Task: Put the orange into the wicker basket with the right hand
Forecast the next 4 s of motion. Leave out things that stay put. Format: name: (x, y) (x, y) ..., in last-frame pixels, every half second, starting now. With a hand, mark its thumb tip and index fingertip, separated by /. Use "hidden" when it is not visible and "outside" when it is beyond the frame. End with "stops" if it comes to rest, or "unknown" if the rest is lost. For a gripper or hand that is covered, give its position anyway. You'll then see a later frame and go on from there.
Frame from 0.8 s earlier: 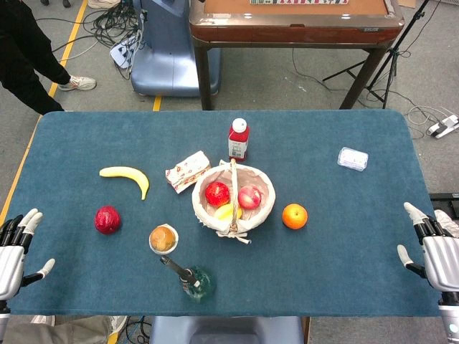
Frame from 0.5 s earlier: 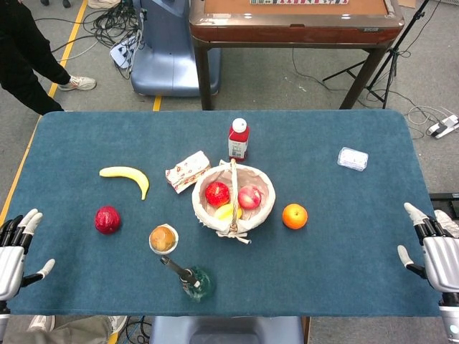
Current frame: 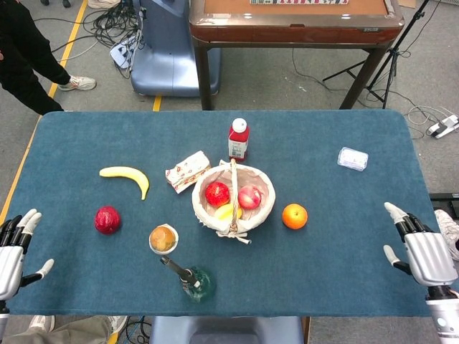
orange: (295, 216) (295, 216) (295, 216) (294, 216) (297, 211) (287, 201) (259, 195) (247, 210) (247, 210)
left robot hand: (52, 260)/(40, 214) (52, 262)/(39, 216) (49, 262)/(36, 217) (46, 264)/(32, 218) (41, 265)/(26, 219) (40, 266)/(25, 220) (40, 267)/(24, 220) (42, 264)/(27, 218) (44, 262)/(30, 216)
right robot hand: (386, 247)/(386, 204) (349, 244)/(338, 196) (325, 236)/(311, 194) (303, 228)/(288, 195) (304, 223)/(291, 195) (294, 214)/(282, 185) (269, 208)/(260, 176) (291, 208)/(277, 168) (364, 224)/(362, 181)

